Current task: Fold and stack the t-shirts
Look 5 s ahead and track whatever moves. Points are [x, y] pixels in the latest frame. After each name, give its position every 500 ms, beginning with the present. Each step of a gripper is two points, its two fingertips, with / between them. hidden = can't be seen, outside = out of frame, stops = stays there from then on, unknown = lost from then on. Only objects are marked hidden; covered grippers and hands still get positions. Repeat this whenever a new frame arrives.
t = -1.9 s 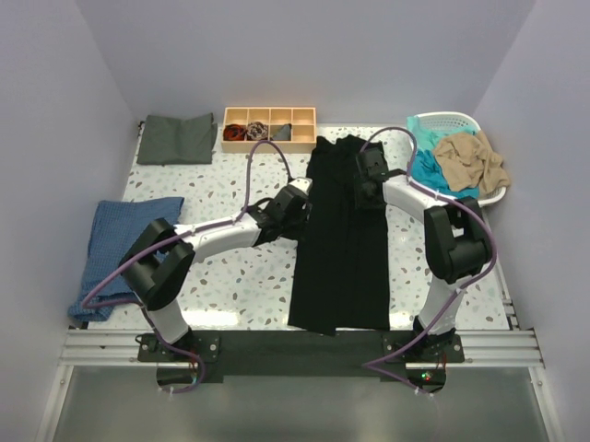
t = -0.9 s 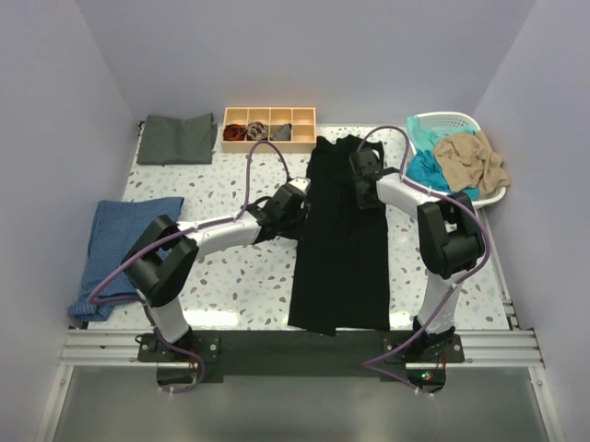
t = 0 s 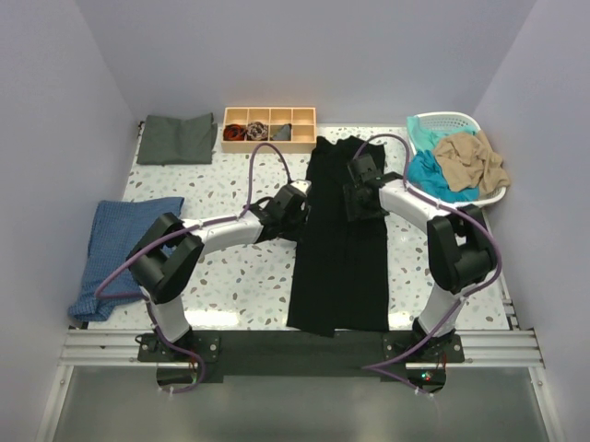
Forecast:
robot's left gripper: [290, 231]/[303, 234] [291, 230]/[304, 233] [292, 230]/[305, 234] [292, 231]/[304, 234] [292, 231]/[304, 235] [292, 231]/[304, 235] [299, 198]/[312, 201] [322, 169]/[333, 170] [329, 162]/[340, 163] [326, 148]/[339, 150] [297, 184]/[311, 188]
robot's right gripper: [356, 218]/[375, 215] [353, 246]/[367, 243] [353, 267]/[362, 265] [359, 272]/[359, 272] [355, 277]/[355, 277] [351, 283]/[373, 276] [363, 198]/[388, 198] [349, 169]/[369, 171] [345, 154]/[366, 157] [351, 150]/[376, 152] [381, 203]/[410, 207]

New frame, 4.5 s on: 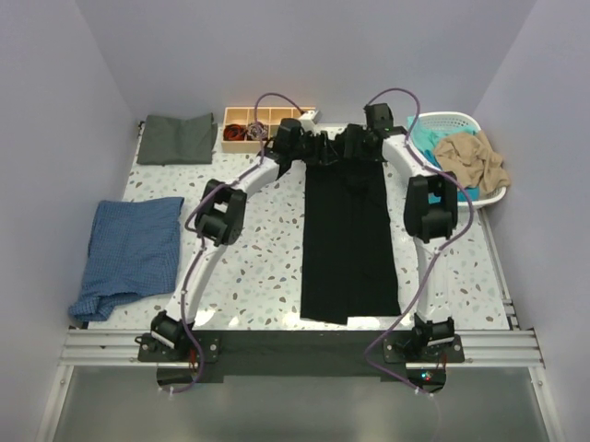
black t-shirt: [349, 230] [348, 228] [348, 228] [348, 228] [348, 228] [348, 228] [348, 228] [340, 234] [335, 247] [335, 240] [335, 227]
robot's left gripper: [325, 155]/[338, 157] [302, 162]/[316, 166] [286, 266]/[300, 270] [293, 283]/[305, 287] [299, 286]/[309, 289] [301, 300]/[312, 304] [309, 311]/[309, 311] [291, 309]/[291, 309] [283, 345]/[283, 345] [294, 294]/[294, 294] [293, 259]/[294, 259]
robot's right gripper: [348, 156]/[372, 158] [381, 181]/[410, 185] [379, 260]/[403, 269] [380, 281]/[406, 292] [383, 292]/[402, 301] [379, 295]/[398, 304] [387, 301]/[387, 301] [373, 299]/[374, 299] [368, 310]/[369, 310] [367, 305]/[367, 305] [363, 271]/[363, 272]

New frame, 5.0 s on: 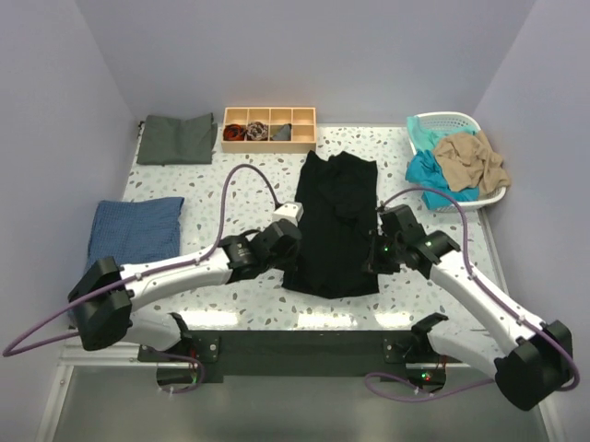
black t-shirt: [336, 227] [335, 221] [335, 221] [335, 221] [335, 221] [335, 221] [335, 221] [335, 221] [338, 217] [334, 220] [320, 231]
robot's left gripper: [294, 256]/[294, 256] [297, 227]/[298, 227] [282, 201]/[297, 203] [299, 220]/[309, 224] [303, 240]/[313, 244] [314, 214]/[324, 217] [295, 206]/[306, 210] [294, 212]/[304, 215] [300, 225]/[310, 227] [292, 228]/[302, 231] [277, 253]/[287, 256]
robot's right gripper: [362, 269]/[363, 269] [361, 244]/[362, 244] [360, 207]/[381, 210] [344, 234]/[363, 235] [343, 252]/[362, 253] [345, 223]/[364, 224] [358, 209]/[379, 210] [355, 228]/[375, 228] [356, 239]/[376, 239] [363, 231]/[385, 232] [369, 244]/[392, 245]

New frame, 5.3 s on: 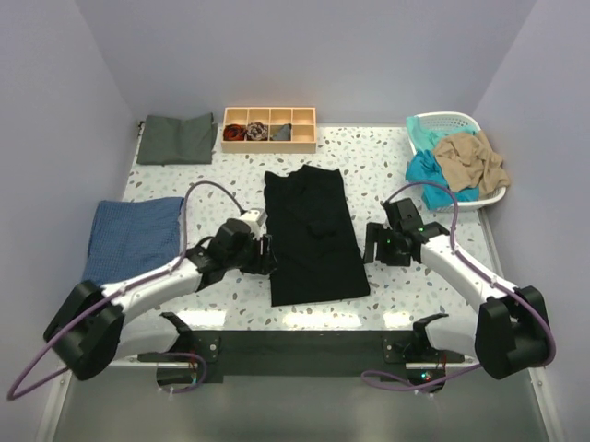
black t-shirt: [312, 238] [312, 238] [312, 238] [311, 240] [310, 243] [307, 243] [306, 229] [306, 212] [305, 194] [305, 178] [307, 170]
robot's left gripper: [262, 261]/[277, 265] [254, 299]/[269, 300] [268, 293]/[282, 293] [278, 301]/[288, 301] [276, 303]/[276, 303] [265, 299]/[266, 299] [273, 259]/[273, 259] [268, 220]/[268, 220] [273, 176]/[273, 176] [271, 153]/[271, 153] [280, 135]/[281, 135]
robot's right gripper: [363, 260]/[386, 263] [357, 277]/[378, 281] [354, 283]/[374, 287] [354, 286]/[367, 289] [353, 294]/[354, 295] [348, 292]/[349, 293] [339, 257]/[340, 257] [323, 217]/[325, 217] [326, 178]/[327, 178] [331, 163]/[332, 163] [340, 150]/[344, 151]

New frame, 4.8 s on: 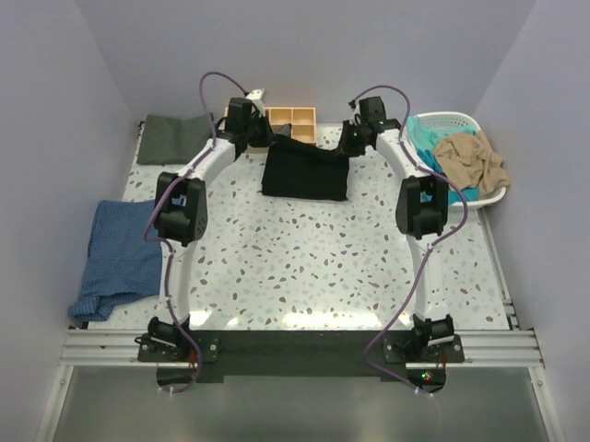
black t-shirt: [306, 170] [307, 171] [308, 171] [309, 171] [310, 189] [311, 208] stops
robot's left gripper: [276, 139]/[276, 139] [278, 143]/[291, 143] [251, 145]/[271, 146] [278, 164]/[294, 166] [279, 187]/[294, 188] [276, 213]/[293, 215] [286, 192]/[302, 195] [295, 190]/[311, 193] [283, 186]/[298, 187] [273, 168]/[291, 170] [270, 203]/[286, 204]
robot's right gripper: [336, 155]/[338, 155] [336, 152]/[357, 156] [333, 152]/[357, 153] [310, 165]/[332, 164] [310, 189]/[332, 187] [315, 215]/[339, 210] [317, 205]/[342, 199] [319, 210]/[344, 206] [321, 190]/[345, 187] [343, 170]/[368, 167] [329, 203]/[353, 201]

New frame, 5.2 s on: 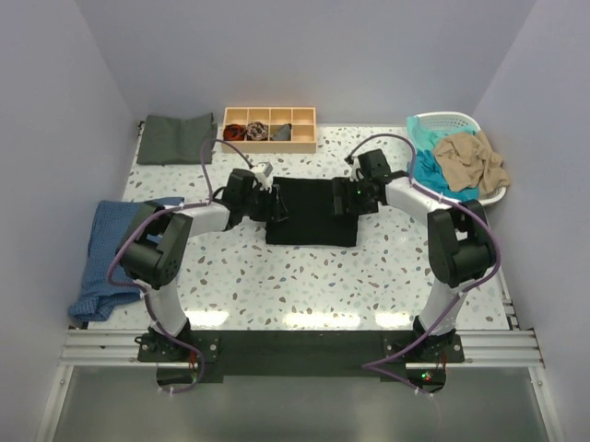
black t-shirt: [312, 212] [309, 212] [309, 212] [315, 213] [336, 215] [318, 195] [268, 158] [215, 139] [180, 133] [162, 133] [164, 140]
robot's left gripper: [273, 214]/[288, 215] [261, 208]/[284, 208] [255, 207]/[281, 208] [274, 210]/[295, 212] [303, 216]/[303, 216] [297, 176]/[297, 176] [256, 129]/[256, 129] [192, 112]/[192, 112] [148, 104]/[148, 104] [120, 110]/[149, 108] [144, 77]/[178, 79]
robot's right gripper: [330, 214]/[354, 213] [338, 210]/[363, 209] [339, 204]/[365, 202] [341, 206]/[367, 203] [340, 218]/[365, 217] [344, 205]/[371, 202] [344, 206]/[371, 204] [340, 208]/[366, 206] [335, 207]/[360, 205] [332, 207]/[357, 206] [334, 212]/[359, 211]

